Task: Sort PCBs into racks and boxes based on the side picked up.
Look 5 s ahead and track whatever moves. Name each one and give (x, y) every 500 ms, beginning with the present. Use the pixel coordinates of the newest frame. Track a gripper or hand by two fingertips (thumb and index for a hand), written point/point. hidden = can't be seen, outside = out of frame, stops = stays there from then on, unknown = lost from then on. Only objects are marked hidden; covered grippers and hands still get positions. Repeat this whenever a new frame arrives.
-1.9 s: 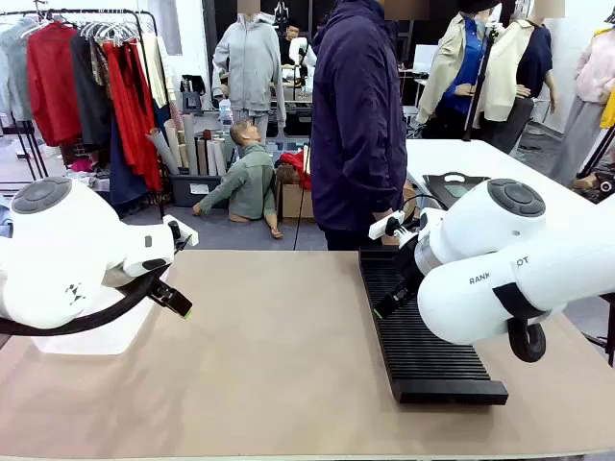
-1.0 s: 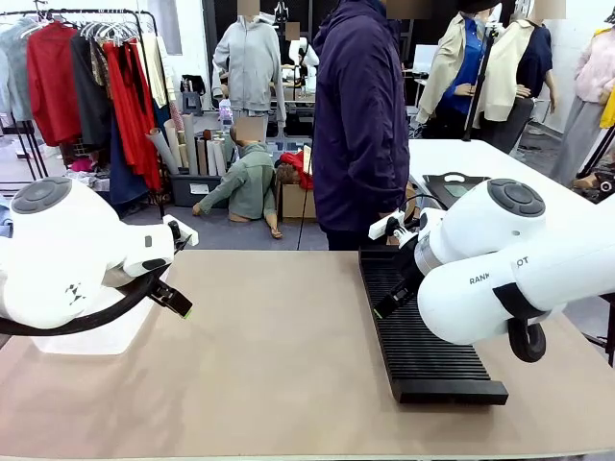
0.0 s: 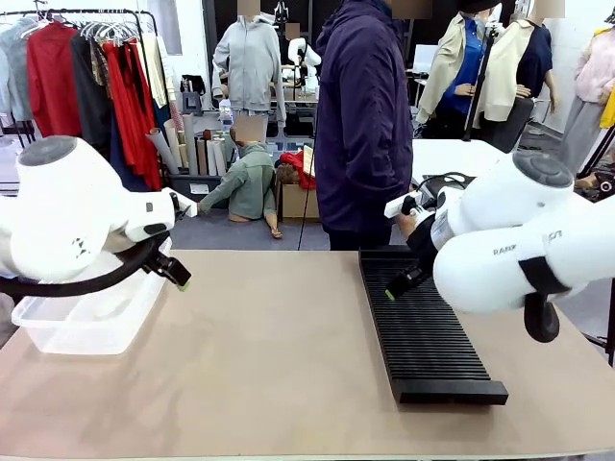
black tray with handles: (465, 195) (458, 186) (447, 180) (416, 186) (336, 210) (281, 224) (280, 226) (291, 227) (283, 226) (277, 227) (273, 231)
green circuit board: hidden hidden (441, 185) (401, 191) (311, 214) (254, 227) (257, 227) (273, 220) (271, 222) (269, 222) (265, 226)
green circuit board: hidden hidden (440, 173) (416, 181) (352, 205) (308, 220) (308, 223) (317, 225) (309, 223) (303, 223) (299, 227)
hand on the left: (418, 225)/(415, 238) (434, 208)/(431, 219) (432, 193)/(428, 202) (358, 188)/(353, 197) (279, 194)/(273, 201) (264, 211)/(232, 223) (268, 217)/(241, 223) (273, 207)/(260, 212) stops
hand on the right: outside outside (414, 160)/(430, 155) (408, 167)/(430, 168) (367, 190)/(384, 199) (335, 204)/(349, 217) (336, 209)/(350, 223) (342, 213)/(359, 225) (334, 213)/(351, 224) (328, 212)/(345, 223) (323, 214)/(341, 225)
robot's left gripper: (185, 285)/(154, 268) (187, 261)/(155, 249) (176, 242)/(146, 244) (138, 211)/(119, 232) (113, 180)/(110, 212) (102, 183)/(101, 215) (105, 191)/(105, 222) (107, 193)/(107, 223) (107, 193)/(107, 224) (107, 193)/(107, 224) (112, 194)/(112, 225)
robot's right gripper: (421, 274)/(390, 292) (429, 252)/(396, 259) (446, 255)/(417, 251) (468, 238)/(463, 214) (504, 232)/(524, 203) (514, 232)/(539, 202) (509, 231)/(533, 201) stops

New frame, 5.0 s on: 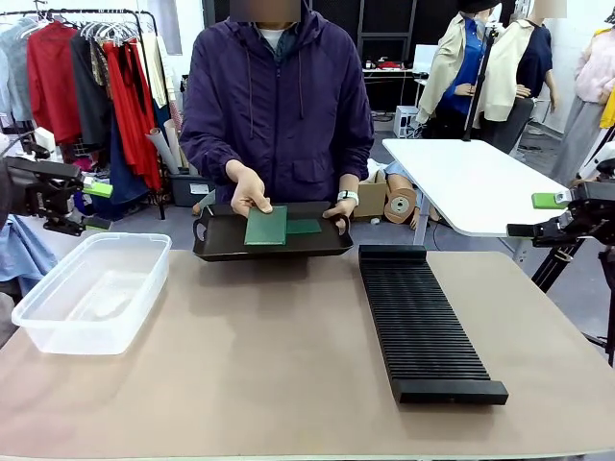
black tray with handles: (273, 231) (277, 236) (279, 233) (288, 232) (296, 232) stops
green circuit board: (299, 227) (303, 230) (305, 229) (314, 228) (321, 228) stops
hand on the left: (270, 209)/(257, 215) (270, 216)/(257, 222) (267, 210)/(254, 216) (269, 212)/(255, 217) (268, 214)/(255, 219) (265, 217)/(252, 222) stops
hand on the right: (323, 214)/(341, 225) (328, 218)/(344, 230) (332, 216)/(348, 228) (341, 216)/(357, 228) (347, 215)/(364, 228) (350, 215)/(367, 229) (350, 215)/(367, 229) (349, 215)/(367, 229) (348, 215)/(366, 229) stops
robot's left gripper: (112, 194)/(112, 225) (154, 197)/(153, 227) (187, 207)/(188, 240) (205, 207)/(210, 241) (232, 213)/(235, 247) (244, 209)/(249, 242) (254, 219)/(257, 246) (257, 225)/(258, 235) (257, 229)/(257, 230) stops

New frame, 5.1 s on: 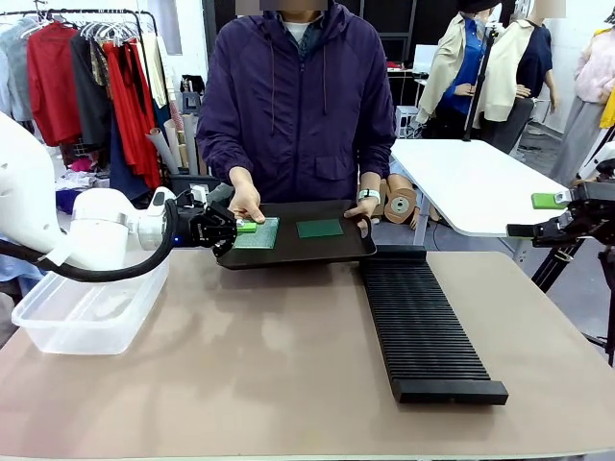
black tray with handles: (295, 234) (292, 234) (283, 228) (283, 226) (283, 229) (286, 225) (292, 224) (294, 224) (290, 224) stops
green circuit board: (256, 232) (256, 232) (256, 232) (256, 232) (256, 232) (256, 232) (256, 232) (252, 227) (212, 208) (158, 217) (120, 231)
green circuit board: (319, 228) (315, 228) (308, 224) (307, 222) (308, 225) (310, 222) (316, 223) stops
hand on the left: (263, 221)/(249, 222) (234, 214)/(227, 222) (227, 211)/(219, 221) (226, 210)/(218, 219) (227, 211)/(219, 221) (227, 206)/(217, 216) (227, 206)/(216, 214) (230, 206)/(220, 213) (228, 206)/(216, 213) (220, 213)/(209, 213) (220, 215)/(209, 214)
hand on the right: (344, 214)/(362, 226) (340, 213)/(358, 225) (333, 211)/(350, 222) (332, 209)/(348, 220) (334, 213)/(350, 223) (337, 210)/(354, 221) (344, 212)/(359, 223) stops
robot's left gripper: (257, 230)/(257, 231) (257, 230)/(257, 231) (257, 230)/(257, 231) (257, 230)/(257, 231) (257, 230)/(257, 231) (257, 230)/(257, 231) (257, 230)/(257, 231) (252, 223)/(252, 224) (217, 205)/(217, 206) (163, 212)/(162, 212) (126, 225)/(125, 225)

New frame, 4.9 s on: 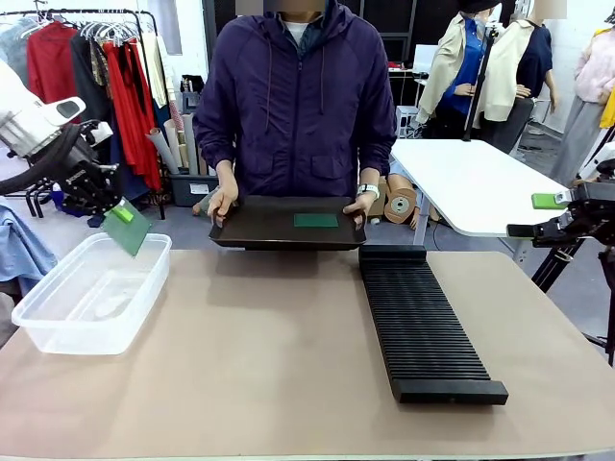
green circuit board: (126, 227) (95, 247) (100, 256) (107, 266) (114, 280) (119, 291) (117, 295) (116, 300) stops
hand on the right: (343, 210)/(358, 221) (343, 210)/(357, 221) (343, 211)/(358, 222) (343, 211)/(358, 222) (343, 211)/(358, 222) (343, 211)/(358, 221) (343, 209)/(355, 217) (343, 207)/(353, 212) (340, 206)/(348, 210) (332, 206)/(339, 213) (324, 206)/(330, 216)
robot's left gripper: (130, 220)/(129, 220) (101, 236)/(100, 236) (106, 244)/(105, 244) (112, 260)/(111, 260) (117, 276)/(117, 276) (126, 285)/(126, 286) (132, 281)/(121, 284) (130, 259)/(101, 265) (130, 251)/(93, 257) stops

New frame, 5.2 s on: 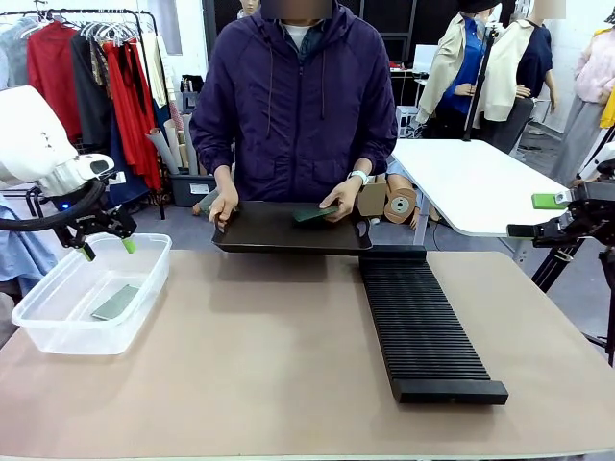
green circuit board: (315, 213) (315, 210) (314, 207) (312, 203) (303, 202) (299, 212) (297, 215) (301, 215) (307, 215) (312, 213) (325, 214)
hand on the left: (222, 220)/(210, 220) (221, 220)/(210, 220) (221, 220)/(209, 221) (220, 220)/(208, 221) (218, 221)/(207, 223) (215, 223)/(204, 225) (211, 224)/(200, 227) (210, 225)/(199, 227) (211, 225)/(200, 227) (215, 222)/(204, 225) (220, 220)/(208, 223)
hand on the right: (321, 206)/(327, 217) (321, 202)/(327, 212) (320, 199)/(327, 207) (317, 195)/(325, 202) (302, 193)/(314, 200) (296, 202)/(307, 207) (293, 204)/(304, 209) (297, 204)/(309, 209) (303, 204)/(314, 209) (308, 203)/(319, 207) (320, 202)/(331, 206)
robot's left gripper: (133, 251)/(96, 258) (140, 220)/(119, 243) (131, 193)/(131, 225) stops
robot's right gripper: (508, 231)/(533, 201) (508, 231)/(533, 201) (508, 231)/(533, 201) (508, 231)/(533, 201) (508, 231)/(533, 201) (508, 231)/(533, 201) (508, 231)/(533, 201) (497, 227)/(519, 198) (448, 215)/(464, 187) (423, 224)/(434, 193) (401, 221)/(408, 190)

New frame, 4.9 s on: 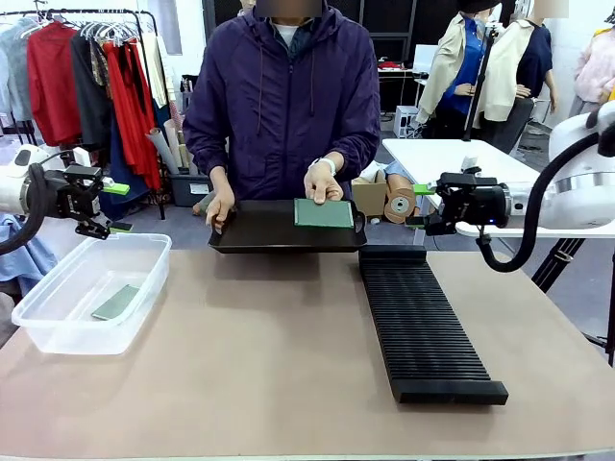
robot's right gripper: (405, 221)/(413, 190) (386, 224)/(390, 195) (372, 221)/(375, 192) (358, 223)/(359, 194) (353, 223)/(354, 195) (346, 217)/(346, 200) (343, 209)/(343, 206) stops

